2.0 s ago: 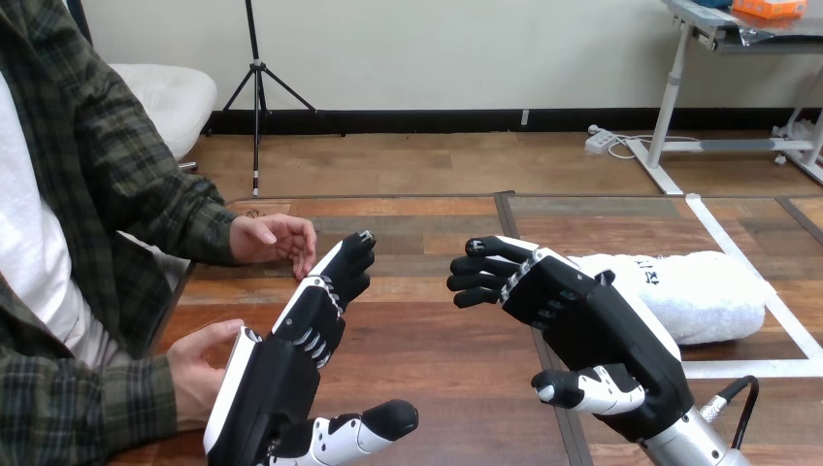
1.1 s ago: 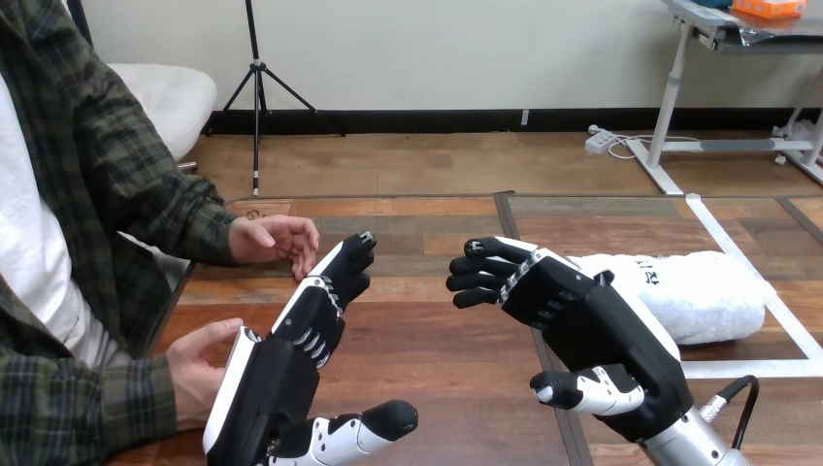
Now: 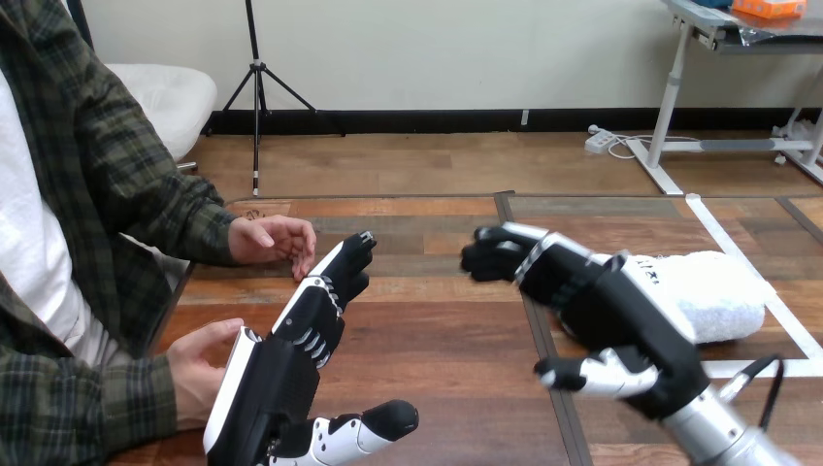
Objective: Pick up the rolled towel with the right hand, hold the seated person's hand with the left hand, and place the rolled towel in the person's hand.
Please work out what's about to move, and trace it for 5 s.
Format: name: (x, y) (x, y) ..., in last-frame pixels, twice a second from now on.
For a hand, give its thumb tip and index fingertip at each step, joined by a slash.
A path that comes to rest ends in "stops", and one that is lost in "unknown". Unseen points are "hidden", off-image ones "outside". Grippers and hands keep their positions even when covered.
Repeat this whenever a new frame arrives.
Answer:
left robot hand: (414, 416)/(370, 236) (415, 415)/(370, 234) (416, 410)/(370, 232) (417, 406)/(370, 229) (417, 406)/(373, 228) (415, 408)/(373, 229) (412, 412)/(371, 231) (409, 419)/(369, 231) (407, 425)/(368, 233) (405, 429)/(369, 238) (406, 439)/(372, 244)
right robot hand: (538, 371)/(477, 236) (558, 335)/(505, 196) (574, 314)/(524, 175) (586, 296)/(542, 163) (600, 282)/(561, 163) (612, 274)/(579, 166) (617, 280)/(592, 178) (625, 296)/(607, 197) (638, 318)/(624, 216) (651, 342)/(638, 235) (633, 349)/(626, 246)

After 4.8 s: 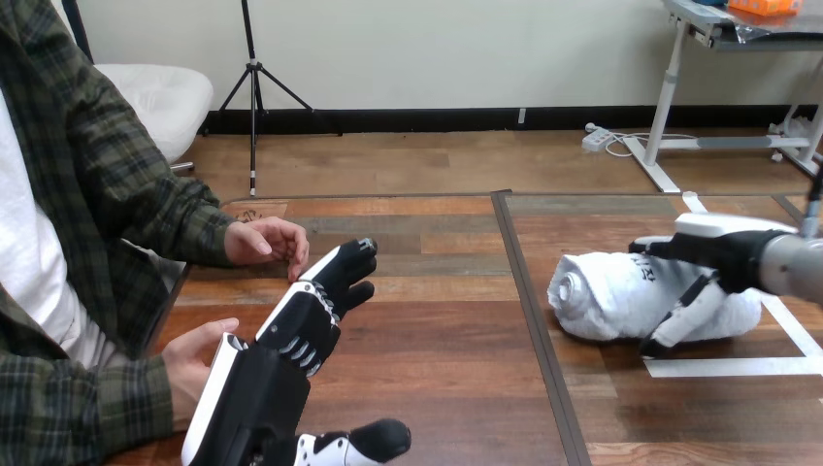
rolled white towel: (657, 297) (648, 293) (640, 292) (629, 291) (619, 301) (615, 312) (617, 319) (615, 319) (610, 312) (602, 292) (592, 266)
right robot hand: (643, 349)/(631, 246) (617, 349)/(619, 247) (600, 348)/(607, 246) (584, 346)/(593, 243) (588, 350)/(591, 250) (589, 353)/(592, 256) (584, 353)/(595, 259) (577, 347)/(594, 258) (565, 335)/(586, 250) (554, 313)/(579, 231) (545, 286)/(574, 207)

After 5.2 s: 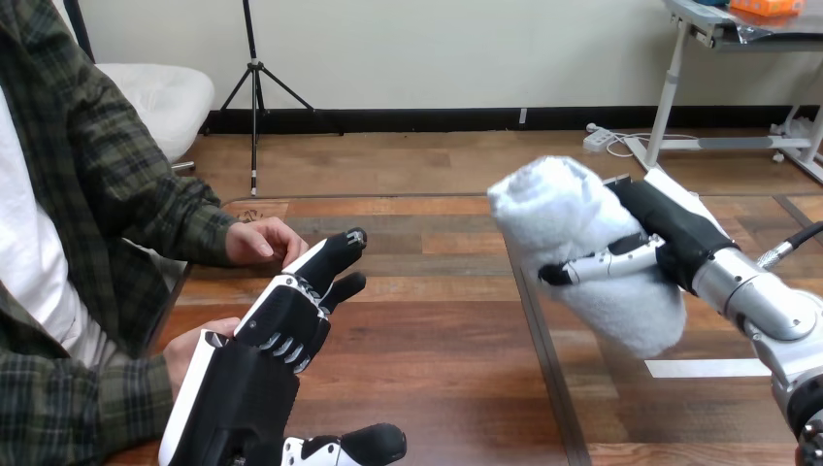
rolled white towel: (588, 255) (585, 232) (587, 235) (589, 238) (582, 248) (575, 254) (575, 248) (579, 252) (590, 245) (601, 239) (612, 232)
left robot hand: (403, 442)/(363, 233) (424, 460)/(378, 245) (412, 460)/(375, 245) (399, 460)/(372, 245) (318, 436)/(285, 231) (238, 425)/(201, 229) (181, 436)/(153, 243) (157, 447)/(140, 264) (125, 453)/(130, 290) (93, 460)/(120, 316) (62, 464)/(109, 342)
right robot hand: (541, 274)/(572, 197) (543, 255)/(572, 179) (546, 260)/(578, 183) (549, 265)/(584, 187) (544, 277)/(581, 196) (538, 284)/(575, 201) (539, 283)/(576, 194) (543, 290)/(579, 200) (553, 292)/(581, 198) (562, 294)/(583, 197) (572, 296)/(585, 196)

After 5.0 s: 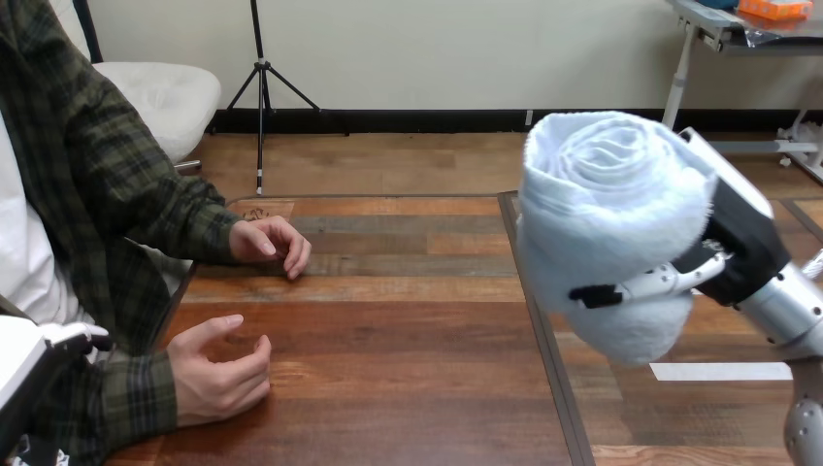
rolled white towel: (612, 232) (639, 237) (656, 243) (662, 248) (666, 257) (674, 268) (686, 276) (705, 264) (715, 259) (723, 255) (714, 260)
left robot hand: (62, 464)/(109, 342) (98, 464)/(121, 344) (126, 461)/(137, 343) (143, 451)/(150, 336) (154, 443)/(160, 328) (162, 438)/(169, 323) (165, 432)/(174, 320) (166, 427)/(174, 318) (163, 421)/(167, 317) (165, 409)/(159, 312) (168, 399)/(159, 303)
right robot hand: (572, 296)/(585, 196) (591, 315)/(601, 201) (603, 329)/(612, 205) (606, 338)/(616, 208) (609, 351)/(617, 213) (616, 365)/(617, 218) (633, 378)/(613, 223) (665, 373)/(590, 216) (676, 368)/(599, 211) (685, 363)/(607, 209) (673, 368)/(601, 214)
human hand on the left: (240, 318)/(265, 337) (240, 319)/(264, 337) (241, 321)/(265, 338) (246, 321)/(268, 337) (254, 319)/(276, 332) (263, 317)/(285, 324) (264, 311)/(289, 315) (262, 300)/(288, 303) (253, 297)/(282, 293) (239, 299)/(271, 290) (236, 289)/(267, 278)

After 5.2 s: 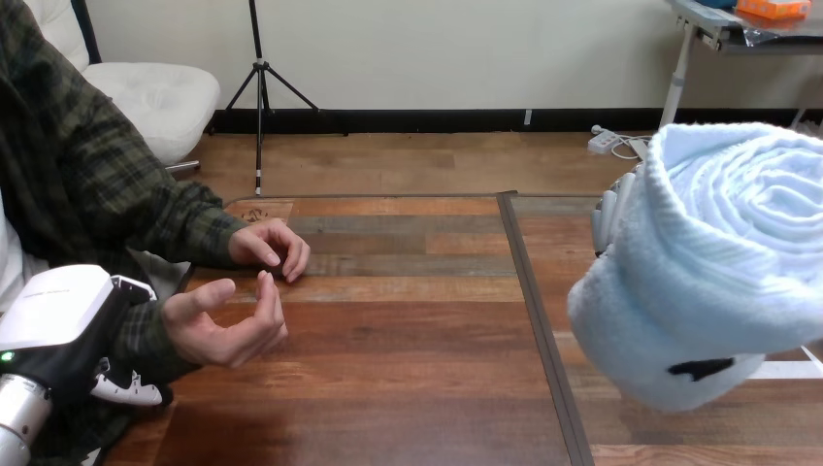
rolled white towel: (710, 263) (676, 259) (642, 255) (611, 247) (577, 238) (541, 234) (516, 231) (499, 226) (481, 222) (469, 225) (457, 229)
left robot hand: (170, 395)/(158, 300) (178, 386)/(162, 290) (186, 377)/(167, 281) (194, 371)/(172, 275) (205, 366)/(180, 270) (219, 360)/(192, 263) (232, 356)/(205, 258) (243, 352)/(216, 254) (255, 348)/(227, 250) (268, 345)/(239, 245) (282, 341)/(252, 239)
right robot hand: (669, 369)/(599, 216) (633, 358)/(584, 217) (597, 347)/(568, 217) (569, 331)/(548, 211) (541, 312)/(522, 201) (511, 300)/(494, 195) (491, 294)/(474, 191) (475, 289)/(459, 187) (460, 283)/(445, 184) (449, 281)/(436, 182) (438, 280)/(426, 181)
human hand on the left: (234, 284)/(265, 273) (235, 273)/(267, 261) (235, 262)/(269, 249) (238, 257)/(272, 244) (244, 248)/(277, 236) (257, 236)/(290, 228) (268, 233)/(306, 234) (275, 235)/(321, 246) (282, 238)/(336, 258) (294, 236)/(353, 266) (308, 233)/(369, 272)

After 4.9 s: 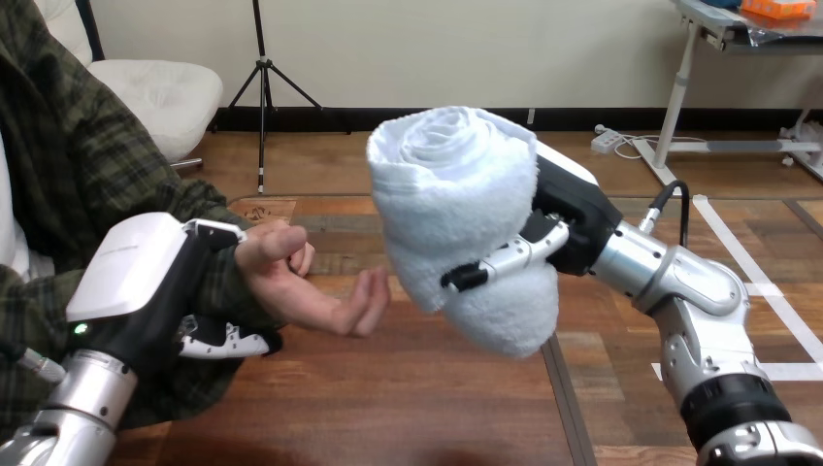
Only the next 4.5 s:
rolled white towel: (460, 229) (441, 228) (413, 246) (397, 257) (401, 262) stops
left robot hand: (279, 342)/(249, 241) (294, 336)/(264, 234) (309, 333)/(273, 229) (315, 336)/(279, 229) (320, 336)/(285, 228) (325, 335)/(290, 226) (328, 333)/(295, 223) stops
right robot hand: (442, 281)/(430, 182) (422, 277)/(410, 179) (397, 295)/(386, 192) (386, 303)/(370, 201) (387, 308)/(372, 205) stops
human hand on the left: (305, 234)/(366, 272) (319, 228)/(381, 273) (314, 200)/(403, 282) (297, 147)/(391, 252) (320, 146)/(400, 247) (342, 148)/(404, 241) (358, 159)/(392, 237) (357, 168)/(381, 238) (351, 173)/(376, 240) (349, 175)/(375, 241)

